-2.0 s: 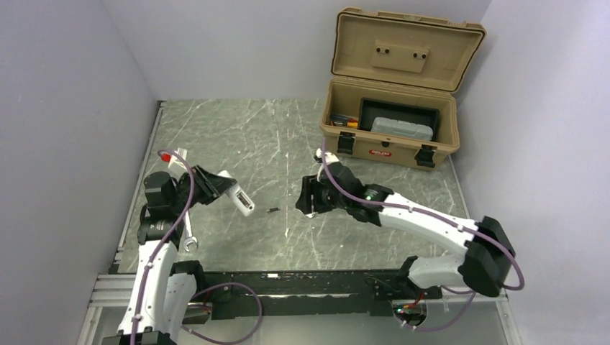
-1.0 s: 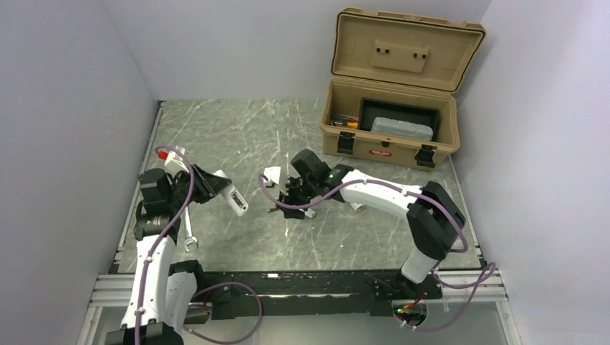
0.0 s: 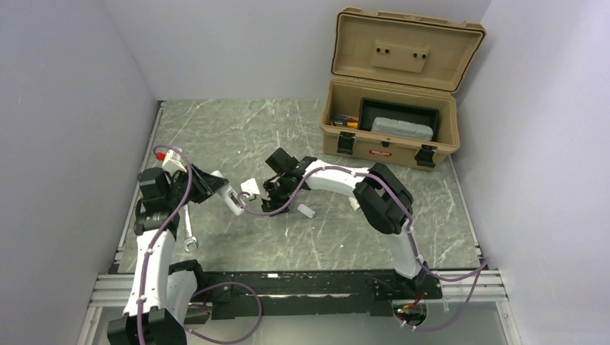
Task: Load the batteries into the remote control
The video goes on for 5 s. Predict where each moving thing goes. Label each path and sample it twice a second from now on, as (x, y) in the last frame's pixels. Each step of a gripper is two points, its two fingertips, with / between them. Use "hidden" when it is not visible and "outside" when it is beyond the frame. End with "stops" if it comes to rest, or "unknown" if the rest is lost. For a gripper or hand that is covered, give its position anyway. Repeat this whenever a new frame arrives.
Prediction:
white remote control: (228, 193) (227, 193) (227, 193) (227, 193) (227, 193) (238, 195) (274, 203) (282, 200) (288, 197) stops
small black battery: hidden hidden hidden hidden hidden (280, 196) (291, 189) (294, 199) (295, 205) stops
robot's left gripper: (223, 182)/(226, 180) (222, 182)/(225, 179) (221, 182)/(225, 179) (221, 182)/(224, 179) (221, 182)/(224, 179) (231, 182)/(234, 181) (275, 190)/(277, 190) (288, 185)/(289, 184) stops
robot's right gripper: (271, 216)/(266, 204) (272, 214)/(269, 205) (271, 211)/(269, 204) (273, 211)/(272, 208) (277, 212)/(277, 212) (280, 189)/(280, 189) (295, 187)/(295, 186) (299, 202)/(299, 202) stops

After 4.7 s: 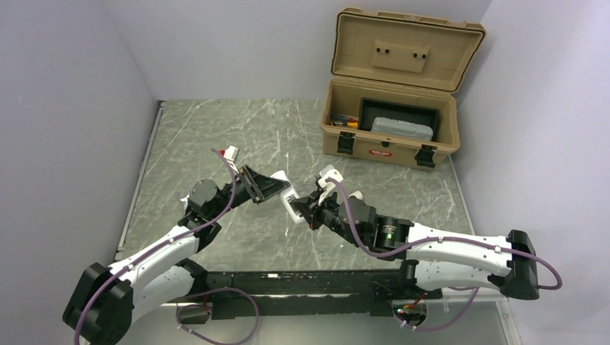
robot's right gripper: (294, 201)/(295, 201) (296, 205)/(296, 204) (296, 206)/(298, 205) (297, 206)/(299, 203) (298, 205)/(300, 203) (299, 205)/(301, 203) (299, 206)/(302, 203) (300, 206)/(303, 204) (302, 205)/(305, 202) (302, 204)/(306, 201) (305, 205)/(321, 193)

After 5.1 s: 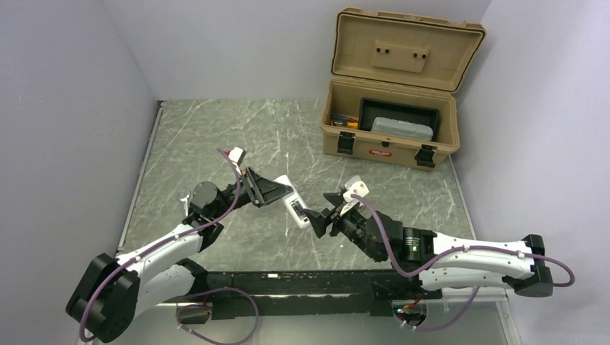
white remote control: (293, 202) (293, 209) (294, 215) (297, 218) (297, 222) stops
small black battery: (298, 210) (298, 217) (299, 223) (300, 227) (301, 231) (301, 234) stops
robot's left gripper: (292, 188)/(292, 187) (293, 198)/(294, 198) (295, 201)/(295, 201) (300, 206)/(300, 206) (300, 212)/(301, 212) stops
robot's right gripper: (305, 208)/(323, 193) (305, 201)/(324, 190) (304, 207)/(315, 196) (307, 226)/(308, 213) (300, 235)/(299, 224) (296, 232)/(295, 222) (296, 234)/(295, 224) (297, 235)/(296, 226) stops

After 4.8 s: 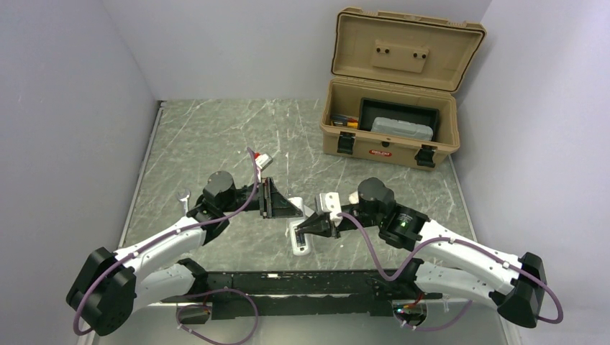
white remote control: (298, 226) (298, 227) (298, 226) (297, 226) (295, 225) (292, 226) (291, 224) (292, 222) (293, 221) (294, 218) (291, 210)
small black battery: (301, 236) (301, 237) (300, 237) (300, 236) (298, 236) (294, 236) (293, 234) (294, 231) (295, 230) (295, 227) (295, 220)
robot's left gripper: (302, 212)/(303, 212) (302, 212)/(303, 212) (303, 212)/(303, 212) (302, 211)/(302, 211) (299, 210)/(300, 209) (298, 210)/(298, 209) (297, 207)/(297, 206) (297, 205)/(297, 204) (297, 204)/(297, 203) (298, 201)/(297, 200) (294, 197)/(294, 197)

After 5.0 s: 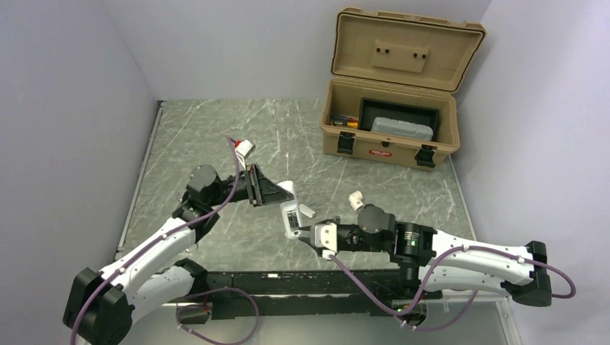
white remote control: (291, 210) (292, 208) (292, 212) (292, 211) (292, 211) (291, 211) (291, 211) (290, 210) (288, 212) (277, 210) (261, 207)
small black battery: (295, 219) (297, 217) (296, 221) (295, 220) (295, 220) (295, 221) (294, 221) (293, 220) (292, 222) (282, 219) (266, 215)
robot's left gripper: (293, 196)/(294, 195) (292, 194)/(293, 194) (293, 196)/(294, 196) (293, 195)/(293, 195) (293, 194)/(293, 194) (293, 196)/(293, 196) (293, 196)/(293, 196) (292, 195)/(293, 195) (292, 197)/(293, 197) (277, 197)/(279, 196) (260, 194)/(262, 193)
robot's right gripper: (299, 237)/(299, 229) (303, 239)/(304, 227) (307, 223)/(316, 205) (310, 202)/(322, 191) (300, 217)/(306, 206) (296, 217)/(301, 208) (295, 217)/(299, 210) (294, 215)/(295, 213) (294, 218)/(301, 206) (316, 199)/(332, 192) (312, 222)/(324, 210)

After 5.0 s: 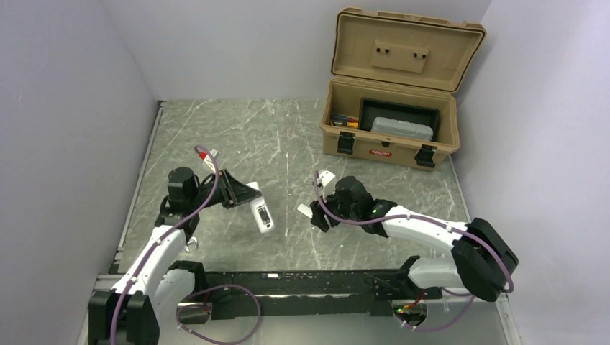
robot's right gripper: (311, 221)/(322, 209) (305, 220)/(313, 207) (305, 217)/(313, 204) (305, 217)/(313, 204) (304, 218)/(313, 205) (305, 221)/(313, 207) (306, 218)/(315, 204) (303, 216)/(311, 204) (300, 215)/(307, 207) stops

